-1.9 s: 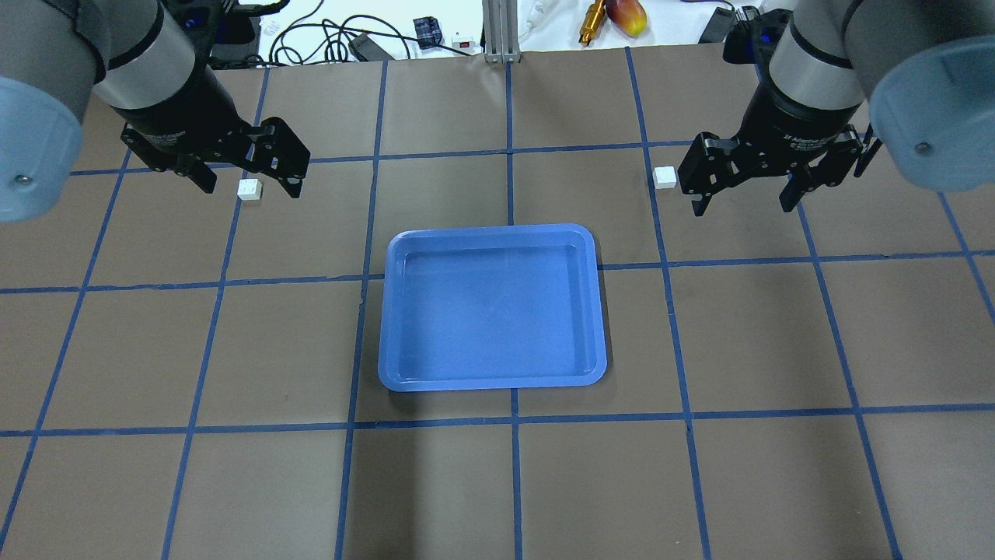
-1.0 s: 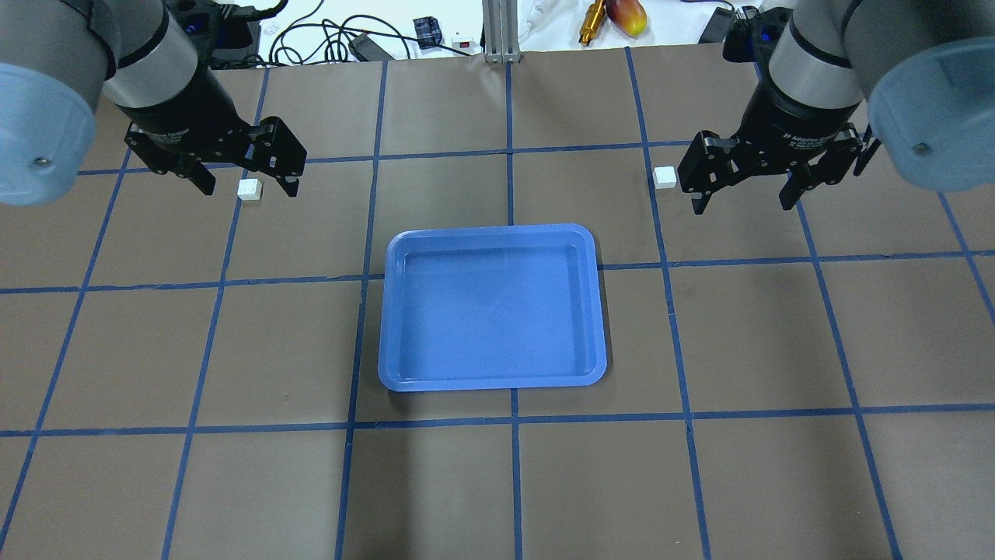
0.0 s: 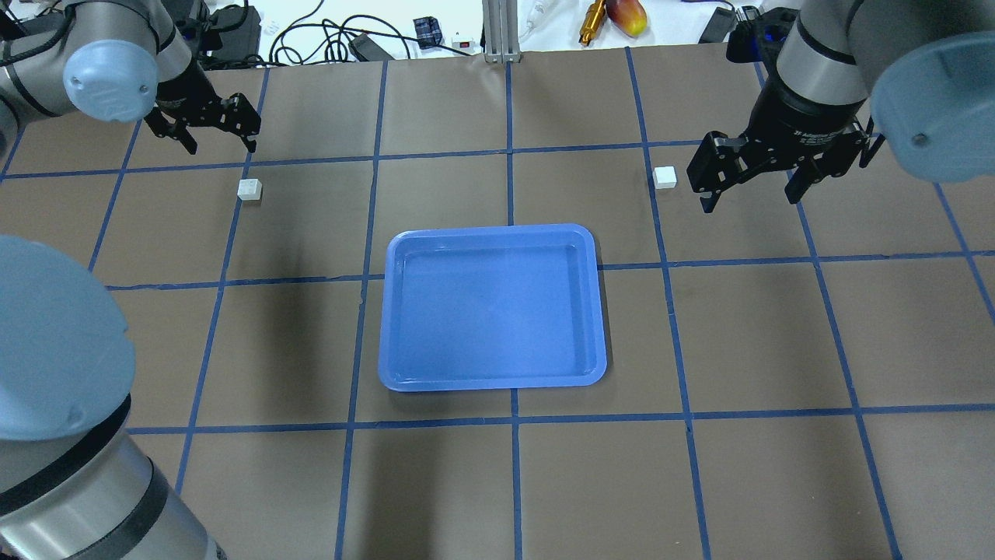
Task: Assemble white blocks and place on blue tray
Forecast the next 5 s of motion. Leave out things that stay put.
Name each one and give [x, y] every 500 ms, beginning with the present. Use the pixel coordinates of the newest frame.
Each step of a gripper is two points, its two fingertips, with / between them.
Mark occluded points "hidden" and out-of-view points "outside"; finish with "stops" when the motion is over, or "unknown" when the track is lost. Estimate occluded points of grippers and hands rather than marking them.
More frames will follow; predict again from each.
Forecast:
white block: [249, 190] [249, 190] [250, 190] [252, 190] [251, 186] [268, 194] [326, 220] [380, 235] [451, 278] [471, 300] [474, 307]
robot's left gripper: [198, 150]/[252, 148] [218, 175]/[267, 174] [225, 186]/[272, 184] [237, 187]/[266, 186] [244, 186]/[262, 185] [255, 186]/[273, 185] [312, 221]/[332, 221] [416, 250]/[438, 249] [455, 284]/[477, 281] [460, 300]/[481, 296] [470, 309]/[491, 305]
robot's right gripper: [707, 206]/[785, 199] [728, 173]/[789, 156] [730, 161]/[774, 132] [718, 175]/[745, 137] [706, 180]/[717, 136] [699, 185]/[706, 142] [702, 185]/[704, 141] [698, 185]/[697, 141] [693, 193]/[691, 151] stops

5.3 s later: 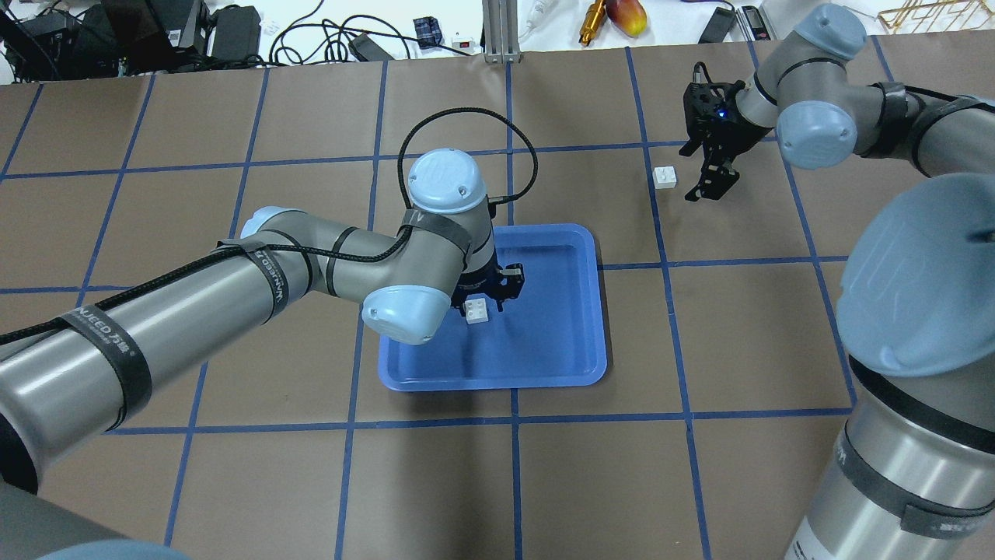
white block: [664, 177] [664, 177] [664, 177] [664, 179] [663, 181] [662, 179] [661, 174] [613, 213] [566, 252] [542, 270] [523, 293]
robot's left gripper: [469, 311]/[494, 308] [456, 310]/[507, 303] [416, 282]/[469, 274] [413, 299]/[436, 295] [428, 299]/[429, 299] [443, 294]/[443, 294] [446, 297]/[447, 297] [451, 303]/[452, 302] [446, 306]/[447, 306] [451, 314]/[451, 314] [456, 315]/[457, 315]
robot's right gripper: [688, 198]/[683, 157] [682, 201]/[677, 160] [678, 201]/[673, 161] [675, 200]/[671, 168] [672, 193]/[670, 178] [673, 191]/[671, 175] [665, 190]/[664, 174] [626, 227]/[627, 210] [576, 264]/[578, 244] [544, 291]/[544, 271] [533, 307]/[532, 287]

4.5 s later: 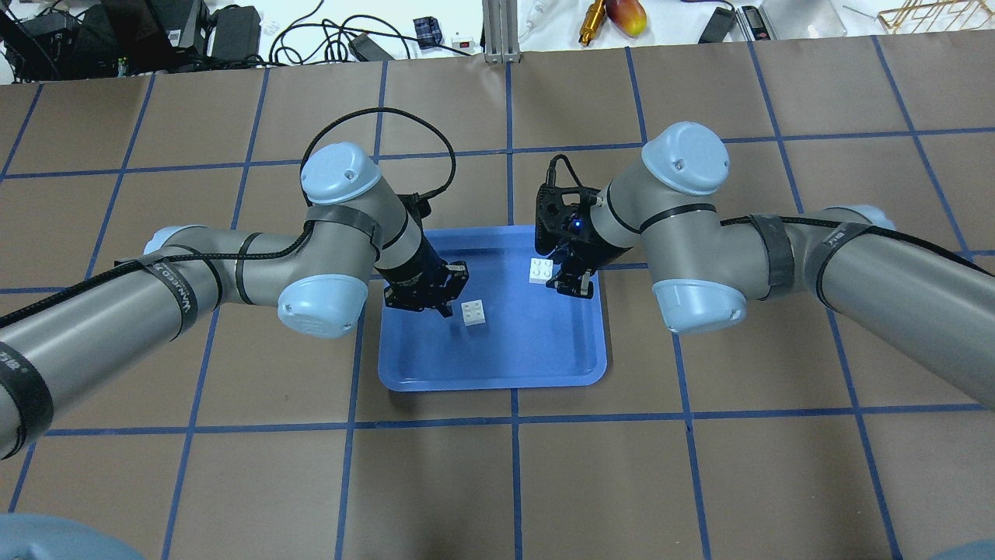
white block: [541, 271] [523, 293] [512, 304] [501, 308] stops
robot's right gripper: [544, 292]/[544, 271] [532, 307]/[532, 287] [523, 316]/[522, 296] [512, 320]/[511, 301] [511, 319]/[510, 300] [511, 318]/[510, 298] [511, 318]/[510, 298] [511, 320]/[511, 300] [511, 319]/[510, 299] [510, 325]/[510, 293] [511, 327]/[513, 283]

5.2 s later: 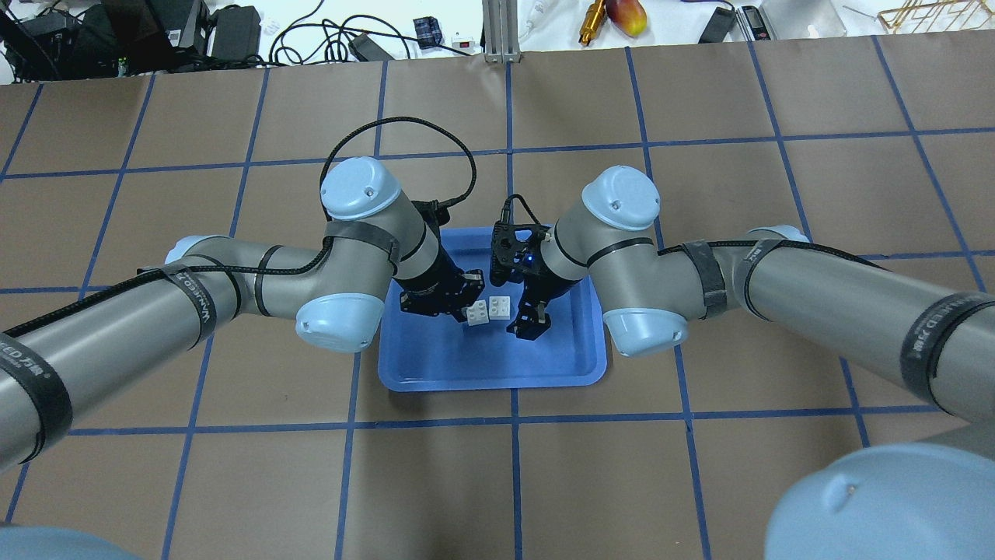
robot's left gripper: [463, 312]/[464, 312] [466, 305]/[467, 305] [465, 300]/[465, 300] [461, 309]/[462, 309] [461, 312]/[461, 312] [462, 313]/[462, 313] [466, 314]/[467, 314] [469, 316]/[470, 315] [457, 297]/[457, 297] [387, 251]/[388, 251] [339, 220]/[355, 218]
robot's right gripper: [512, 321]/[517, 271] [529, 300]/[547, 252] [577, 277]/[616, 242] [642, 224]/[701, 212] [683, 208]/[755, 208] [709, 213]/[791, 221] stops

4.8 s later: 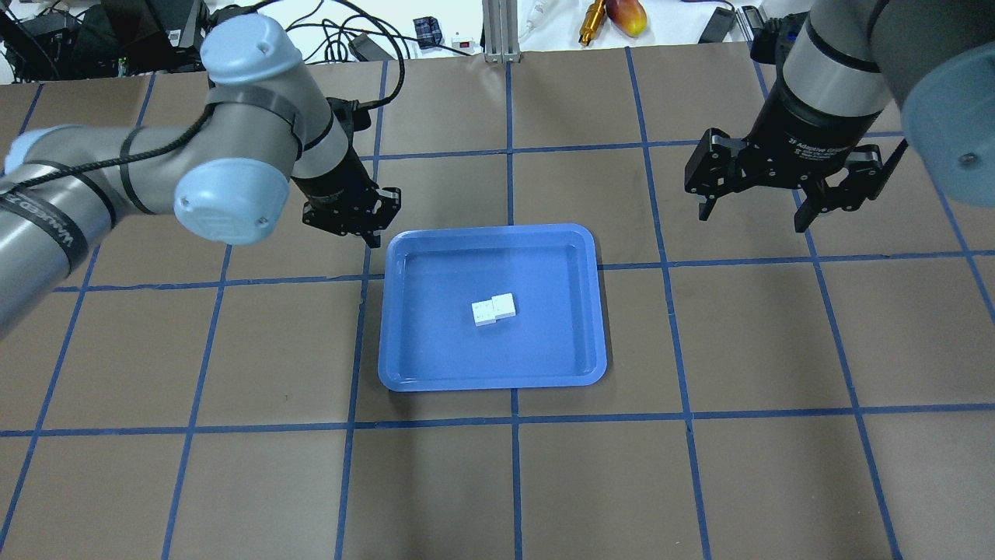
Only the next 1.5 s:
robot's left gripper: [355, 229]/[359, 229] [311, 209]/[355, 205] [268, 195]/[344, 192] [223, 177]/[300, 176]

